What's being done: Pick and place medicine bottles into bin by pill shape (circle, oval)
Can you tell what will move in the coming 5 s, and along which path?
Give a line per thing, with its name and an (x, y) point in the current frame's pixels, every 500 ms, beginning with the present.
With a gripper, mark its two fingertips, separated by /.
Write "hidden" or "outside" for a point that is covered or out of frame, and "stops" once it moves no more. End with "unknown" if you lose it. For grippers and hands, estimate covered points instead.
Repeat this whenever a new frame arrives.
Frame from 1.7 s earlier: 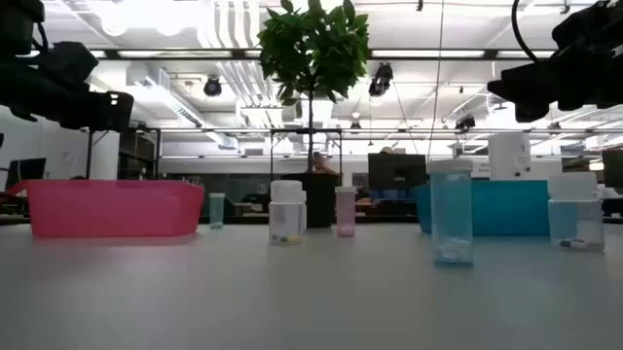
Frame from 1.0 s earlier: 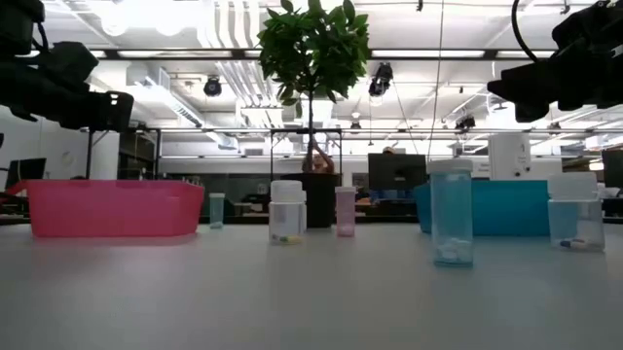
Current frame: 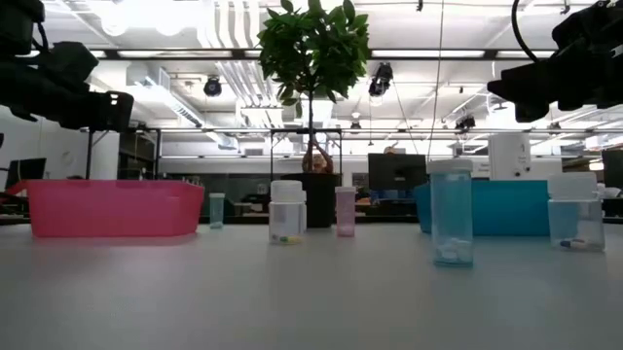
robot's left gripper: (121, 124)/(124, 125) (121, 124)/(124, 125) (121, 124)/(124, 125) (121, 124)/(124, 125) (123, 123)/(126, 124) (126, 119)/(128, 117) (140, 115)/(142, 112) (185, 32)/(185, 29) (241, 31)/(242, 28) (278, 98)/(279, 97) (287, 130)/(291, 130)
robot's right gripper: (501, 99)/(489, 107) (501, 99)/(489, 107) (501, 99)/(489, 107) (498, 89)/(487, 103) (494, 74)/(484, 87) (494, 46)/(484, 60) (494, 37)/(484, 51) (489, 39)/(482, 51) stops

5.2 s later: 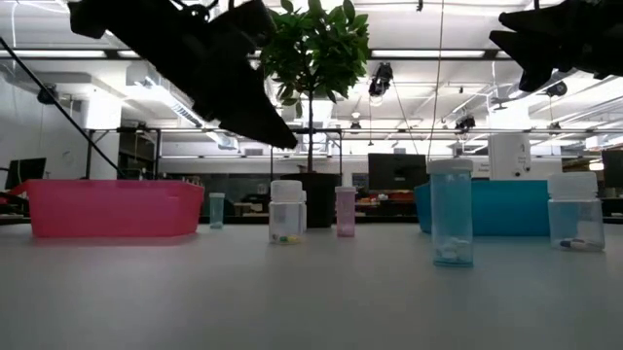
clear pill bottle with white cap: (286, 212) (286, 212) (286, 212) (298, 196) (327, 155) (356, 114) (358, 109) (360, 105) (367, 99) (369, 98) (383, 124)
robot's left gripper: (284, 147)/(292, 147) (282, 180)/(288, 188) (286, 193)/(289, 205) (288, 189)/(290, 195) (341, 110)/(348, 108) (349, 95)/(357, 91) (352, 91)/(360, 87) (356, 85)/(365, 80) (362, 78)/(371, 72) (364, 76)/(374, 68) (339, 34)/(346, 24)
robot's right gripper: (489, 40)/(482, 52) (489, 41)/(481, 53) (488, 43)/(481, 55) (487, 45)/(480, 58) (469, 70)/(462, 80) (450, 102)/(440, 110) (418, 102)/(408, 110) (380, 87)/(367, 99) (367, 90)/(357, 100) (365, 96)/(358, 103) (381, 133)/(381, 134)

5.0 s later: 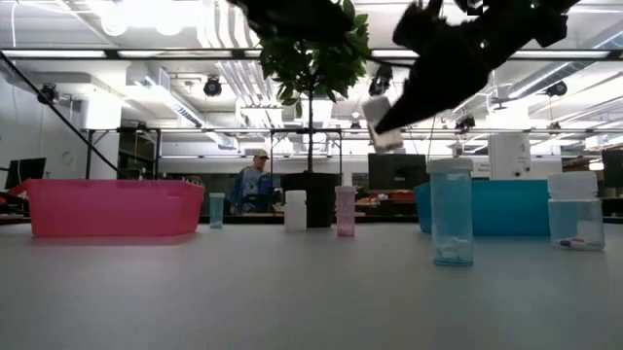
clear pill bottle with white cap: (383, 124) (434, 154) hidden hidden hidden hidden hidden hidden hidden hidden hidden
robot's left gripper: (339, 34)/(346, 24) (305, 21)/(306, 8) (302, 24)/(304, 11) (302, 24)/(304, 11) (302, 25)/(304, 11) (302, 27)/(303, 15) (302, 27)/(303, 15) (301, 29)/(303, 16) stops
robot's right gripper: (381, 133)/(381, 134) (431, 149)/(436, 150) (451, 186)/(461, 188) (447, 199)/(457, 200) (441, 209)/(452, 209) (439, 211)/(454, 210) (436, 193)/(451, 196) (450, 175)/(465, 179) (447, 198)/(459, 198) (446, 217)/(456, 215) (445, 205)/(452, 205)

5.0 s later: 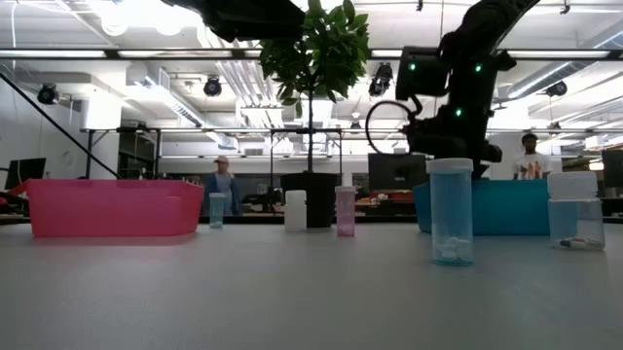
clear pill bottle with white cap: hidden hidden hidden hidden hidden hidden (393, 18) (387, 18) (376, 18) stops
robot's left gripper: (300, 33)/(301, 21) (302, 26)/(304, 13) (304, 21)/(306, 8) (304, 21)/(306, 8) (304, 21)/(306, 8) (331, 15)/outside (360, 29)/(378, 4) (373, 42)/(389, 16) (374, 40)/(388, 17) (378, 34)/(386, 20) (379, 34)/(386, 22)
robot's right gripper: (445, 205)/(452, 205) (466, 167)/(471, 168) (474, 208)/(485, 205) (476, 225)/(482, 222) (466, 180)/(472, 181) (407, 51)/(408, 63) (397, 20)/(397, 33) (370, 13)/(372, 27) (364, 10)/(366, 24) (368, 14)/(369, 28) (368, 15)/(369, 34)

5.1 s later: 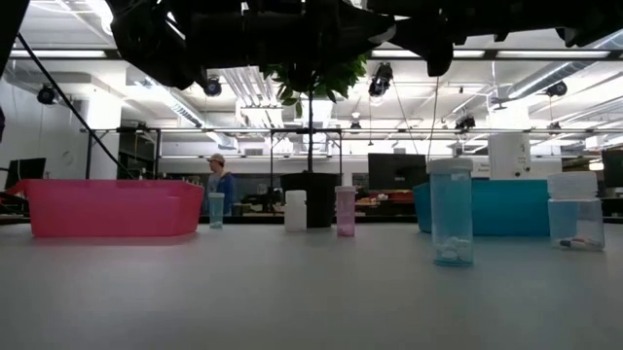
clear pill bottle with white cap: (378, 18) (377, 22) (378, 45) (378, 46) (378, 46) (391, 60) (432, 110) (458, 165) hidden hidden hidden
robot's left gripper: (379, 33)/(386, 22) (377, 43)/(384, 33) (377, 70)/(384, 63) (377, 70)/(384, 63) (375, 68)/(385, 57) (373, 73)/(386, 59) (372, 69)/(385, 54) stops
robot's right gripper: (367, 14)/(369, 35) (375, 19)/(377, 42) (377, 32)/(379, 48) (372, 26)/(374, 39) (372, 28)/(374, 38) (384, 43)/(386, 51) (428, 99)/(433, 102) (443, 160)/(452, 162) (443, 179)/(453, 182) (435, 189)/(445, 190) (427, 192)/(441, 192)

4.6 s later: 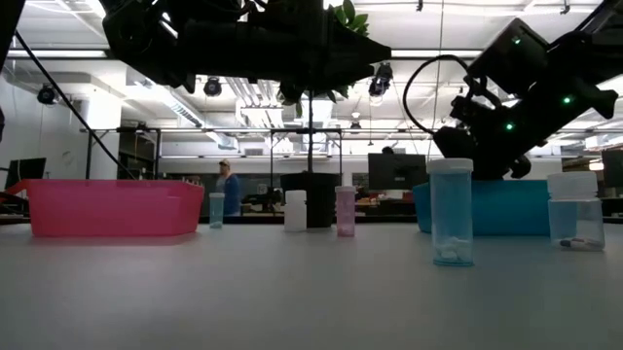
pink pill bottle: (346, 211) (346, 211) (346, 211) (346, 211) (346, 211) (346, 211) (346, 211) (346, 211) (341, 199) (334, 179) (279, 157)
robot's left gripper: (372, 68)/(385, 53) (372, 68)/(385, 53) (372, 68)/(385, 53) (372, 69)/(385, 52) (347, 149)/(367, 142) (345, 148)/(359, 149) (345, 165)/(359, 167) (344, 191)/(358, 197) (345, 191)/(355, 195) (351, 175)/(357, 177) (282, 138)/(287, 140)
robot's right gripper: (433, 190)/(443, 190) (426, 190)/(440, 190) (419, 146)/(432, 154) (430, 50)/(425, 67) (444, 12)/(433, 29) (456, 15)/(443, 31) (456, 19)/(443, 34) (456, 20)/(443, 35) stops

